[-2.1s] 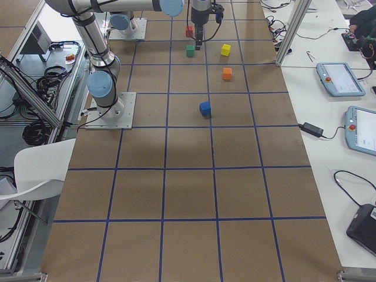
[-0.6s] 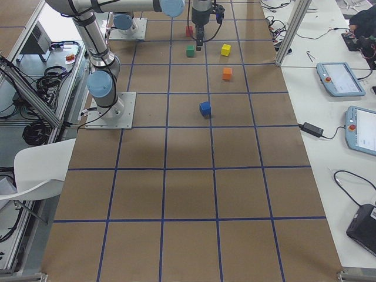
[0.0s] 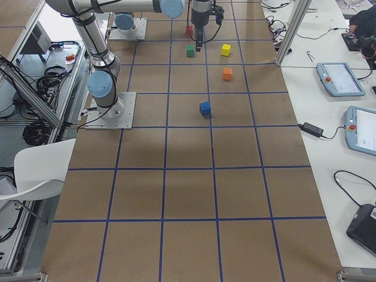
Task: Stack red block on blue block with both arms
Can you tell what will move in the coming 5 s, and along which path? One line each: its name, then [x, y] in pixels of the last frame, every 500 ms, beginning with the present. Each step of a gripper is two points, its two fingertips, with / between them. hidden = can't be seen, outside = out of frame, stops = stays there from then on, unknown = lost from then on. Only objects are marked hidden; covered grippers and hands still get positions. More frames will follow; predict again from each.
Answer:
red block: [190, 31] [190, 31] [190, 31] [195, 32] [201, 32] [203, 42] [203, 56] [204, 63] stops
left gripper (far arm): [193, 26]/[193, 20] [191, 30]/[191, 25] [190, 33]/[190, 29] [195, 34]/[195, 29] [200, 34]/[201, 29] [202, 44]/[203, 39] [202, 57]/[203, 53] [205, 57]/[206, 52] [212, 41]/[212, 35] [208, 33]/[208, 27] [204, 25]/[204, 19]
right gripper (near arm): [198, 52]/[199, 45] [198, 52]/[199, 46] [197, 53]/[199, 46] [197, 53]/[199, 46] [197, 53]/[199, 46] [197, 53]/[199, 46] [197, 53]/[199, 47] [197, 53]/[199, 47] [198, 55]/[199, 48] [204, 55]/[204, 49] [210, 56]/[209, 49]

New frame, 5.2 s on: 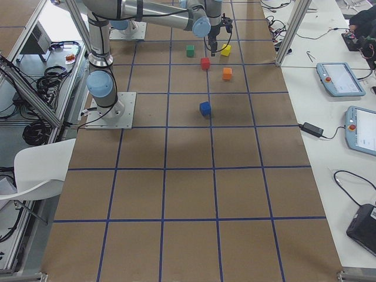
red block: [205, 63] [205, 63] [205, 63] [205, 63] [205, 63] [205, 61] [205, 66] [204, 79] [204, 92] [204, 100] [205, 102]
right gripper (near arm): [213, 56]/[211, 49] [210, 58]/[207, 53] [209, 63]/[205, 57] [209, 65]/[204, 60] [208, 66]/[204, 61] [208, 64]/[204, 59] [208, 68]/[204, 64] [208, 81]/[204, 77] [208, 95]/[203, 90] [208, 102]/[203, 98] [209, 104]/[204, 99]

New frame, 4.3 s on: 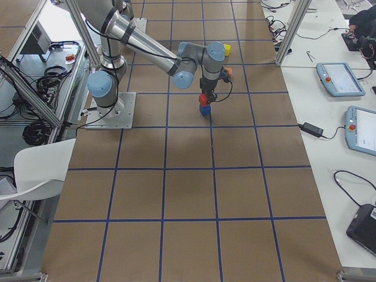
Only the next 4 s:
right gripper (near arm): [208, 102]/[203, 97] [209, 103]/[204, 98] [209, 105]/[204, 100] [210, 105]/[203, 99] [210, 103]/[204, 96] [211, 100]/[204, 92] [209, 85]/[203, 76] [203, 60]/[201, 52] [197, 55]/[198, 48]

